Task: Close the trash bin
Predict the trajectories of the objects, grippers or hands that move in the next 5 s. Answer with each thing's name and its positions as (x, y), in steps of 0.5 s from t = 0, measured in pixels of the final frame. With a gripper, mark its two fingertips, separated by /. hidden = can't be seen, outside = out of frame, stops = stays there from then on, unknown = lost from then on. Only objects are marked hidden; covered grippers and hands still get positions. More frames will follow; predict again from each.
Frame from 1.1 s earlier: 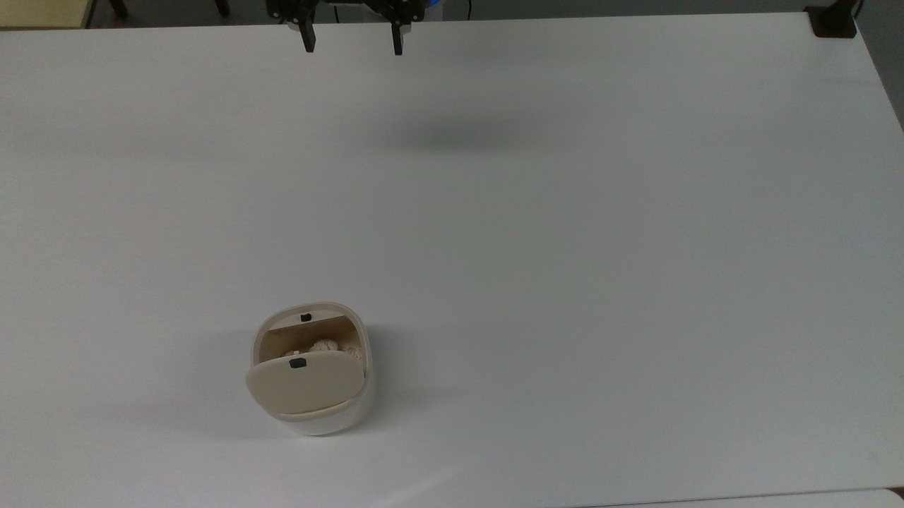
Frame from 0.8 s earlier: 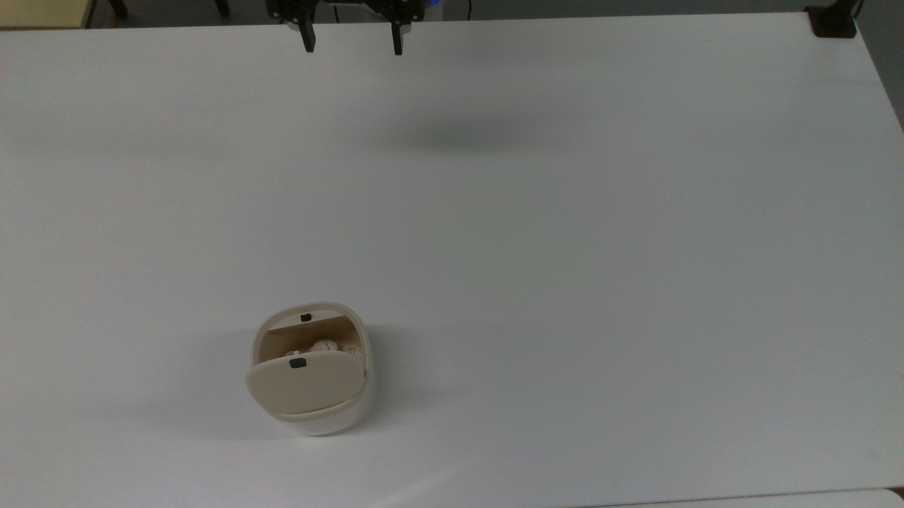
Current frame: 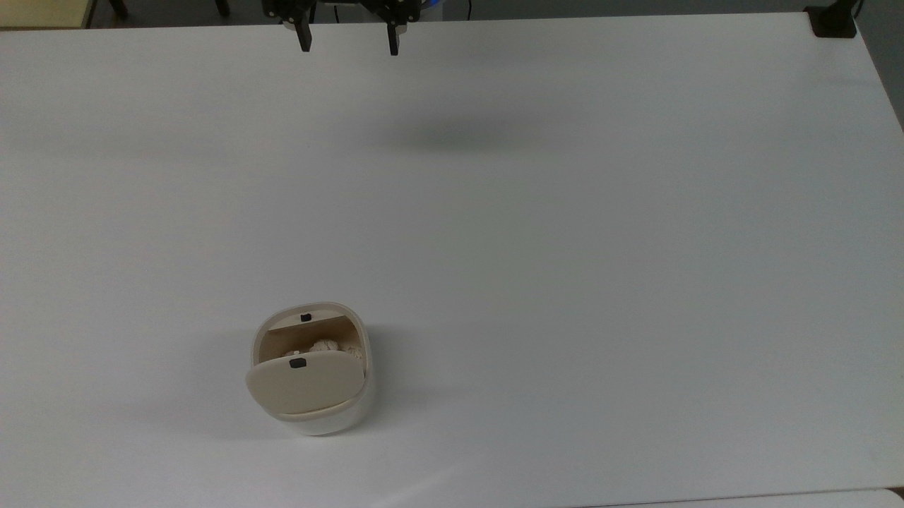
gripper: (312, 48)/(391, 51) (271, 56)/(352, 64) (263, 142)/(302, 162) (249, 241)/(249, 242) (252, 318)/(252, 318) (264, 361)/(264, 361) (281, 369)/(281, 370) (287, 374)/(287, 375) (286, 372)/(286, 372) (290, 352)/(290, 352) (298, 347)/(298, 347)

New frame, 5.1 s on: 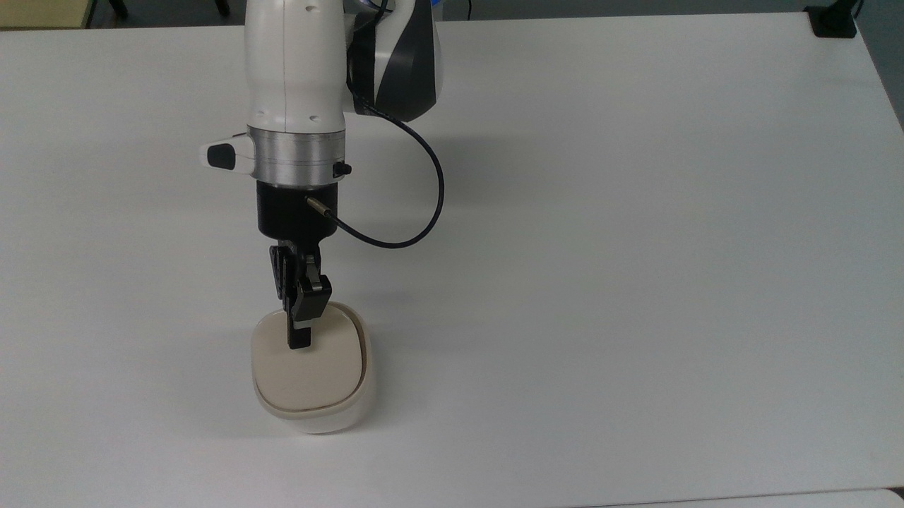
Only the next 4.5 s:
gripper: (299, 345)/(299, 346) (308, 335)/(309, 335) (300, 327)/(301, 327) (300, 323)/(300, 323) (291, 239)/(292, 240) (293, 119)/(313, 142) (311, 29)/(361, 69) (327, 12)/(393, 41) (292, 25)/(372, 33) (289, 34)/(370, 40)

